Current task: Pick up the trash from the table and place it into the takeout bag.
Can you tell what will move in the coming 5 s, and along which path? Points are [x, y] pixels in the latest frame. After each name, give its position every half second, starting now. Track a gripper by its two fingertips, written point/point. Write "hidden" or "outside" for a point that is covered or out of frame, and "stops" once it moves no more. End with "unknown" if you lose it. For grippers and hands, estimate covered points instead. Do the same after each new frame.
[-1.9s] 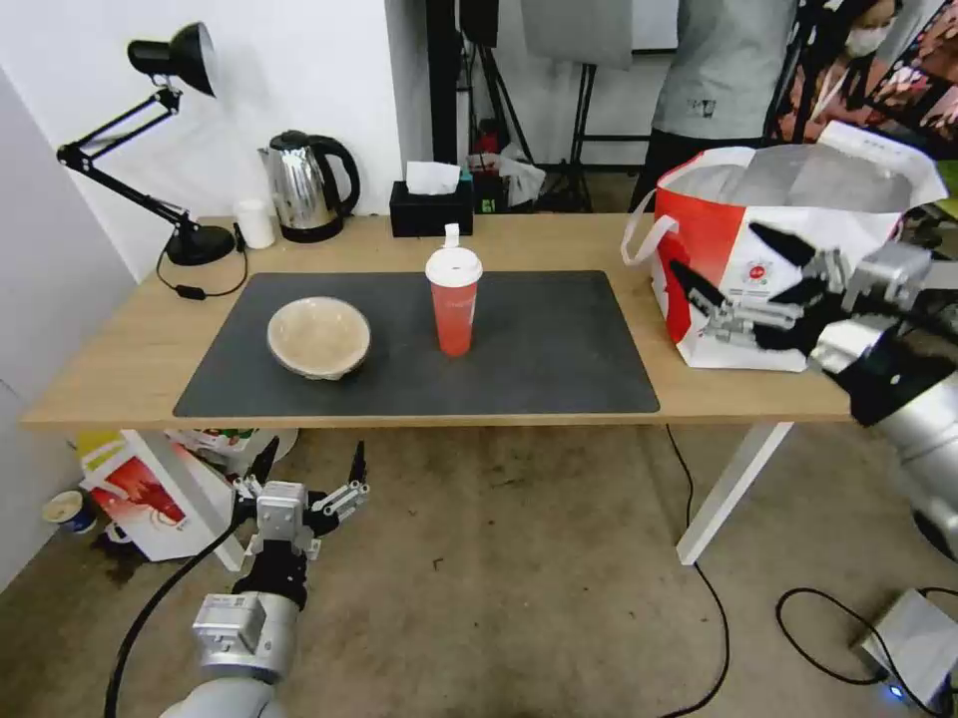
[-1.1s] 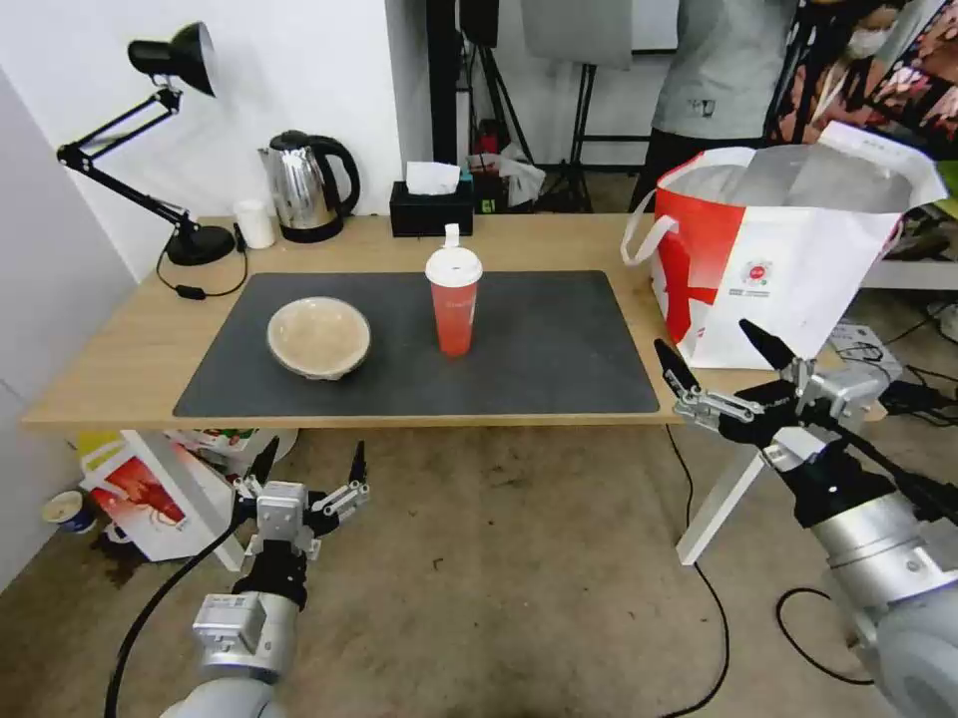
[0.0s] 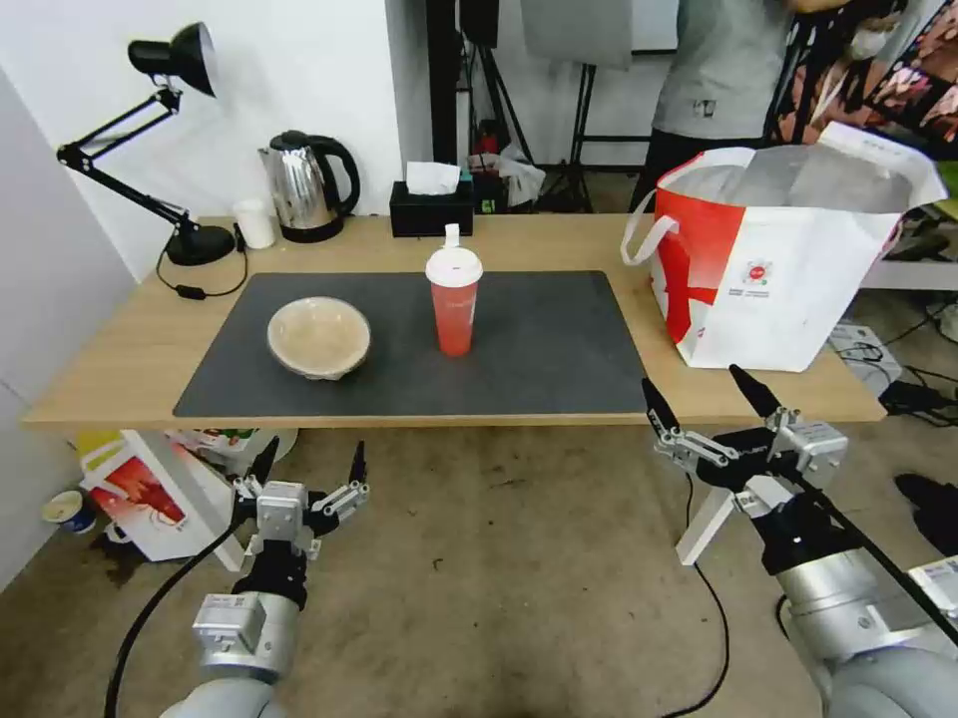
robot's right gripper: [731, 366]/[647, 380] [734, 379]/[648, 393] [716, 400]/[631, 414] [712, 420]/[627, 435] [730, 438]/[642, 443] [743, 432]/[651, 433] [750, 421]/[655, 423] [749, 419]/[653, 423] [748, 388]/[651, 404] [737, 353]/[642, 384] [691, 325]/[612, 368]

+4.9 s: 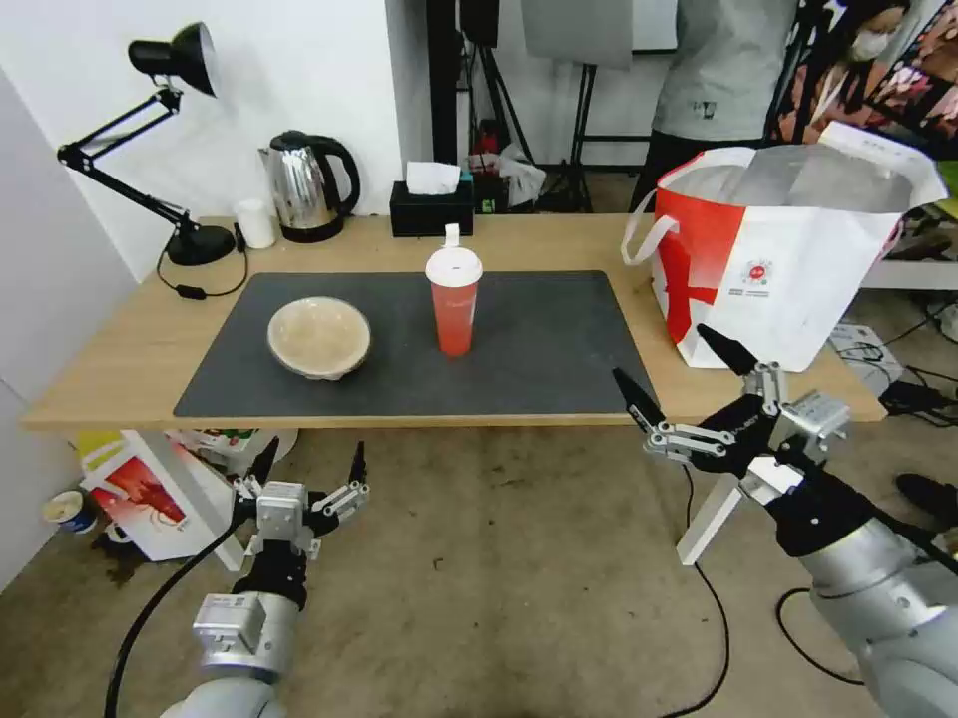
robot's right gripper: [700, 329]/[619, 371] [657, 316]/[587, 364] [633, 303]/[574, 348] [619, 277]/[563, 317] [572, 282]/[519, 319] [541, 294]/[490, 325] [520, 299]/[471, 327] [522, 286]/[471, 313] [516, 291]/[465, 318] [511, 288]/[461, 312] [498, 286]/[449, 306]

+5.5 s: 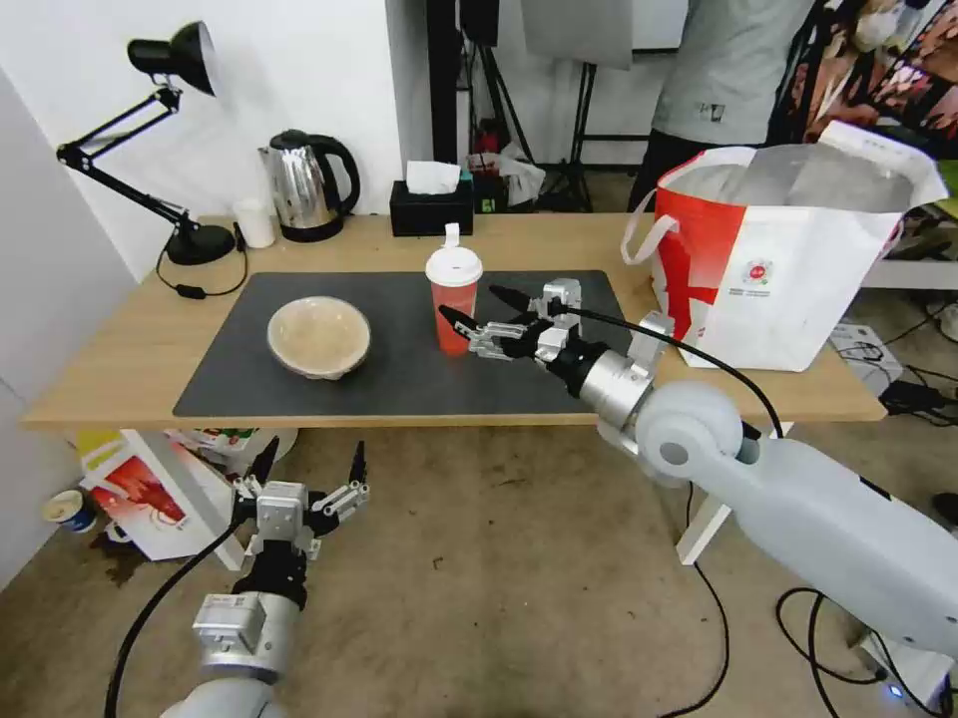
robot's right gripper: [489, 288]/[441, 307] [487, 288]/[439, 304] [489, 284]/[440, 299] [497, 284]/[449, 296] [490, 286]/[443, 296] [491, 288]/[444, 297] [479, 291]/[432, 299] [465, 295]/[419, 302] [455, 288]/[431, 291] [512, 292]/[464, 303] [518, 297]/[466, 309]

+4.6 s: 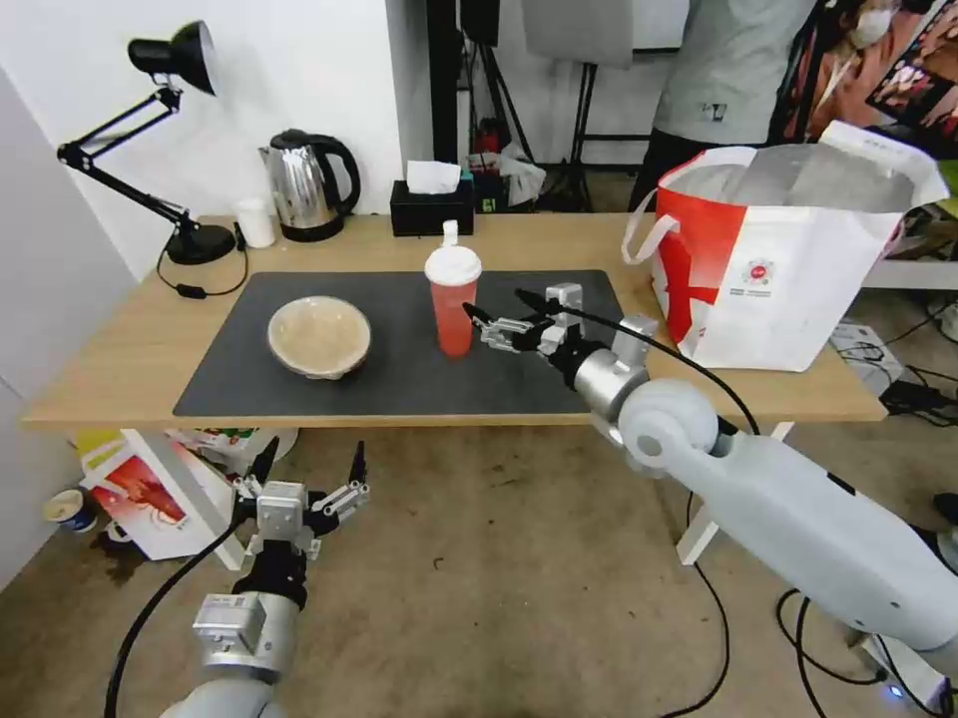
red paper cup with white lid: [452, 295] [453, 295] [453, 295] [454, 296] [454, 296] [451, 293] [452, 291] [454, 289] [457, 283] [467, 263] [477, 244]
robot's right gripper: [516, 291]/[465, 304] [517, 299]/[466, 310] [505, 296]/[457, 304] [493, 296]/[445, 303] [481, 300]/[434, 307] [471, 297]/[424, 304] [479, 293]/[432, 300] [472, 289]/[448, 291] [461, 288]/[454, 288] [467, 266]/[465, 267] [479, 248]/[478, 248]

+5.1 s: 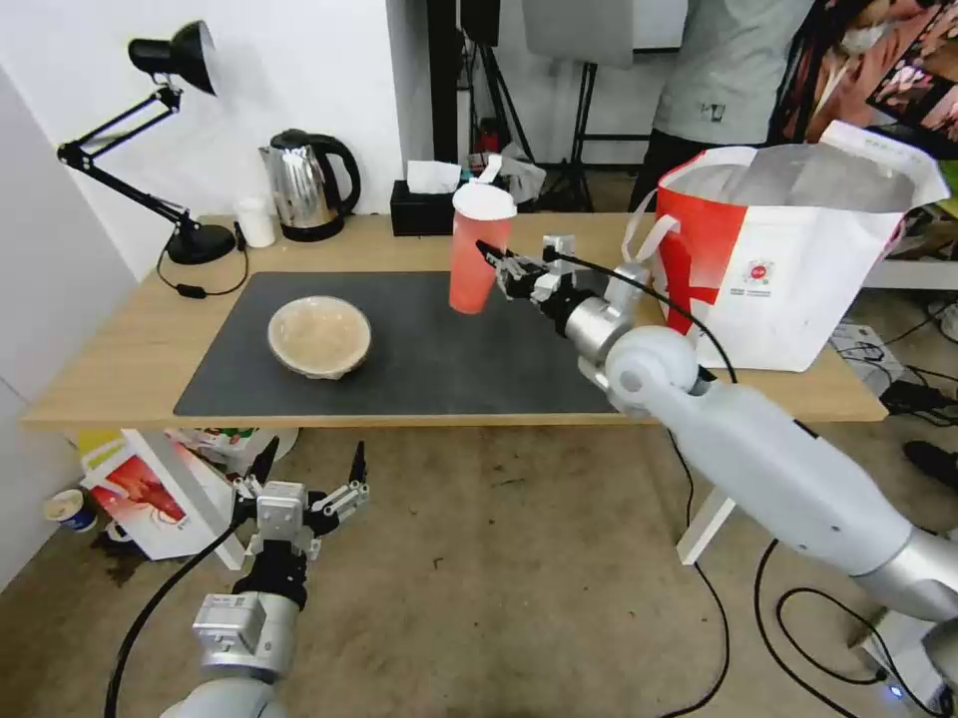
red paper cup with white lid: [479, 241] [504, 174] [540, 109] [589, 64] [643, 53] [685, 53] [716, 52] [748, 51] [757, 54] [762, 40] [763, 67]
robot's right gripper: [483, 242]/[481, 242] [501, 194]/[499, 194] [547, 104]/[546, 104] [599, 59]/[597, 59] [649, 55]/[647, 55] [698, 61]/[696, 61] [738, 46]/[736, 47] [759, 53]/[756, 53] [760, 61]/[758, 62] [765, 46]/[762, 47] [765, 74]/[764, 74]

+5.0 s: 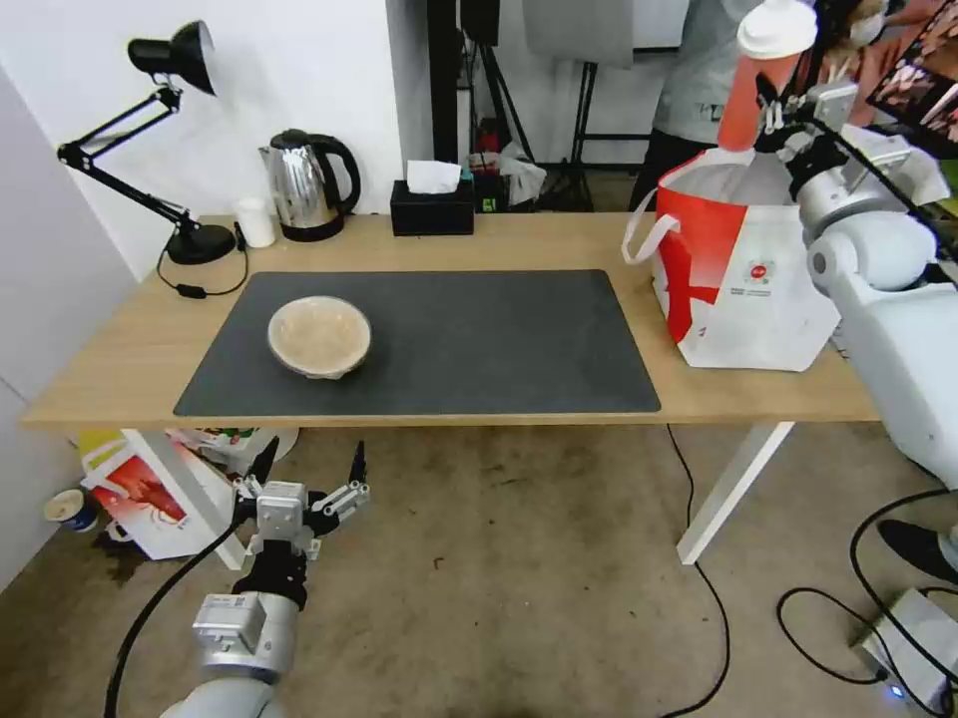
red paper cup with white lid: [763, 67] [767, 80] [770, 83] [771, 90] [774, 123] hidden hidden hidden hidden hidden hidden
robot's right gripper: [765, 74]/[764, 74] [771, 96]/[769, 96] [774, 87]/[773, 87] [786, 84]/[764, 90] [812, 79]/[746, 96] [819, 85]/[739, 104] [753, 92]/[678, 112] [684, 93]/[614, 117] [676, 103]/[601, 130] [726, 141]/[642, 164] [725, 181]/[639, 198]

